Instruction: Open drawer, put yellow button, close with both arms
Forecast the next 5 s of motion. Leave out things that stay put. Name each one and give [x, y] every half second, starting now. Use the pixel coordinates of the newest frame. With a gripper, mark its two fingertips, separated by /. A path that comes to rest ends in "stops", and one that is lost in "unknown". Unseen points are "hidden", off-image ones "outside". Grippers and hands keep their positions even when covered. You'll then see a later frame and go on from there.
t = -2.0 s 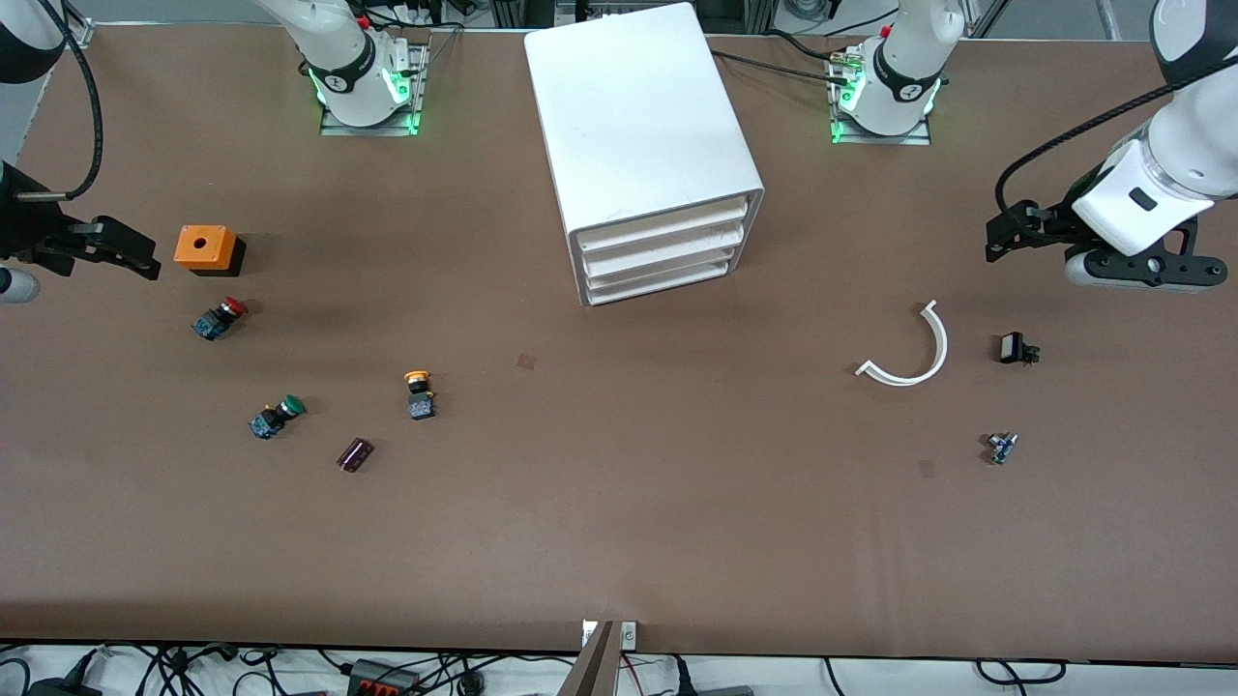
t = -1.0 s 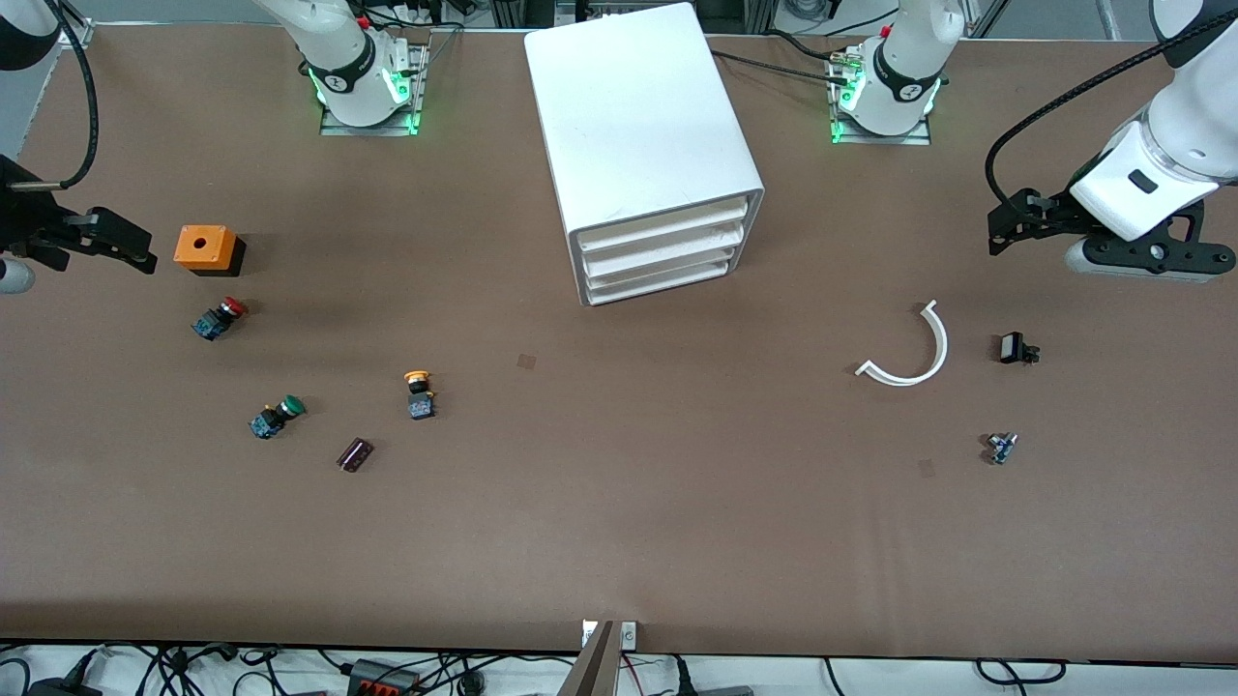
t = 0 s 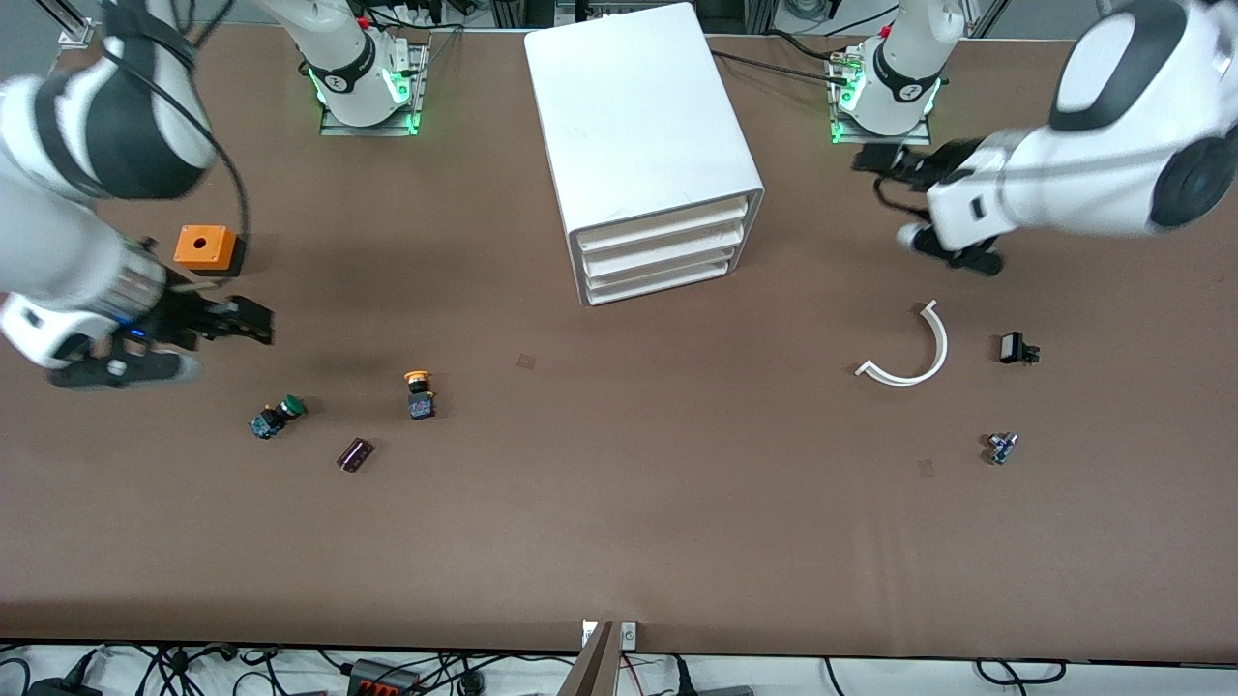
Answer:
white drawer: [644, 143] [644, 143] [644, 143] [644, 143] [646, 150] [654, 174] [670, 226] [675, 244] stops
robot's left gripper: [856, 164]/[909, 184] [770, 230]/[796, 259] [711, 232]/[716, 262] [692, 214]/[695, 233] [694, 212]/[694, 218] [707, 240]/[707, 245] [721, 289]/[720, 294] [741, 313]/[742, 330] [779, 305]/[795, 340] [865, 302]/[903, 338] [892, 310]/[947, 332]
robot's right gripper: [198, 344]/[268, 339] [291, 386]/[355, 375] [355, 406]/[410, 395] [388, 399]/[439, 387] [393, 402]/[443, 391] [407, 403]/[434, 397] [401, 422]/[425, 416] [436, 379]/[466, 373] [561, 308]/[591, 299] [630, 294]/[659, 285] [656, 281]/[683, 275]

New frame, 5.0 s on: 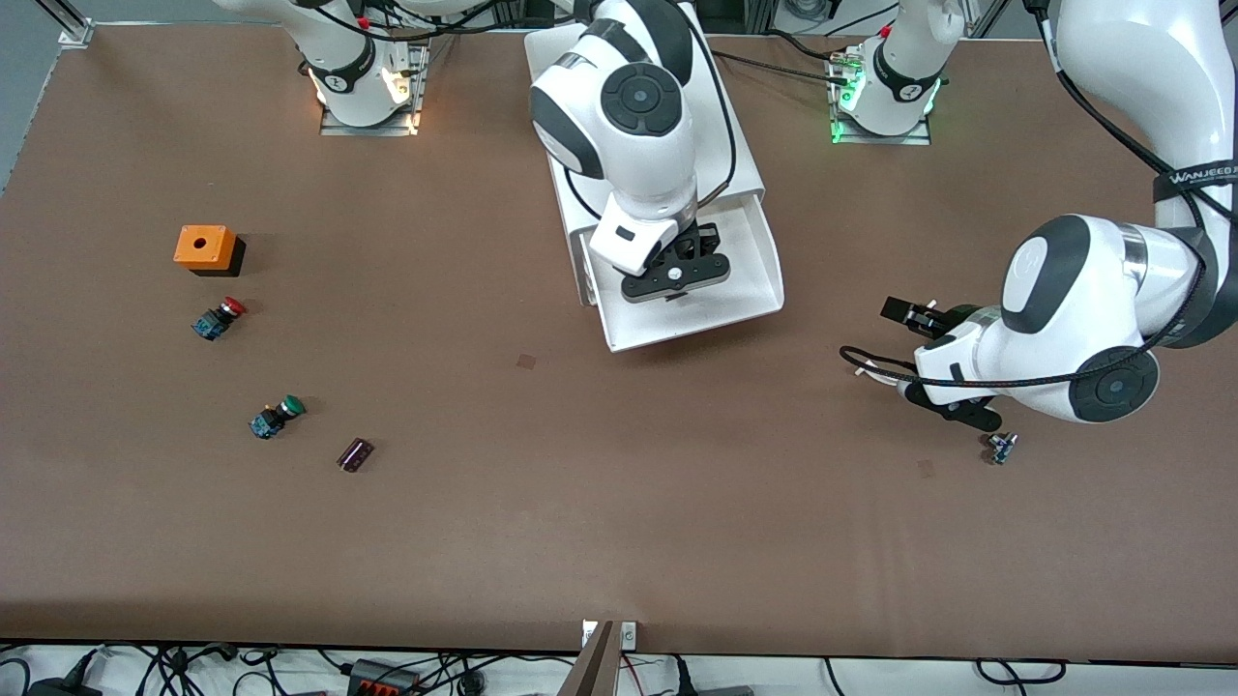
yellow button: hidden hidden [669, 278] [669, 278] [669, 278] [668, 276] [657, 250] [647, 219] hidden hidden hidden
white drawer: [675, 244] [675, 244] [675, 244] [675, 244] [675, 244] [674, 241] [665, 214] [654, 180] [647, 153] [644, 144] [644, 143]
robot's left gripper: [890, 309]/[945, 331] [909, 343]/[968, 363] [902, 348]/[960, 361] [829, 368]/[889, 366] [716, 382]/[775, 372] [686, 361]/[742, 349] [660, 320]/[716, 311] [649, 281]/[705, 276] [643, 258]/[698, 253] [642, 251]/[697, 247] [661, 272]/[718, 265]
robot's right gripper: [655, 282]/[682, 276] [658, 281]/[684, 275] [639, 283]/[699, 270] [532, 341]/[601, 334] [329, 416]/[403, 410] [196, 424]/[270, 422] [104, 374]/[181, 378] [37, 316]/[117, 321] [62, 296]/[139, 300] [72, 264]/[148, 267] [71, 264]/[148, 268]

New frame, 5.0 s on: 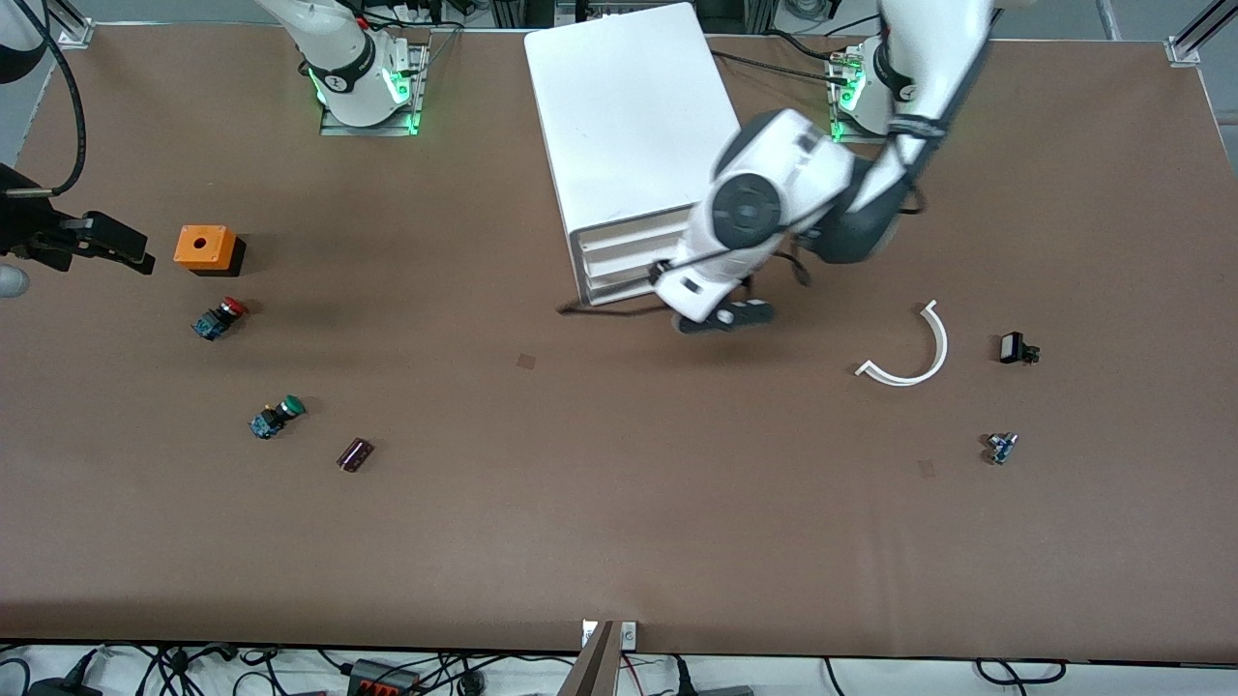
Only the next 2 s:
robot's left gripper: [667, 277]/[724, 269] [795, 315]/[862, 308] [928, 309]/[1004, 315] [1005, 291]/[1083, 301] [998, 266]/[1074, 276]

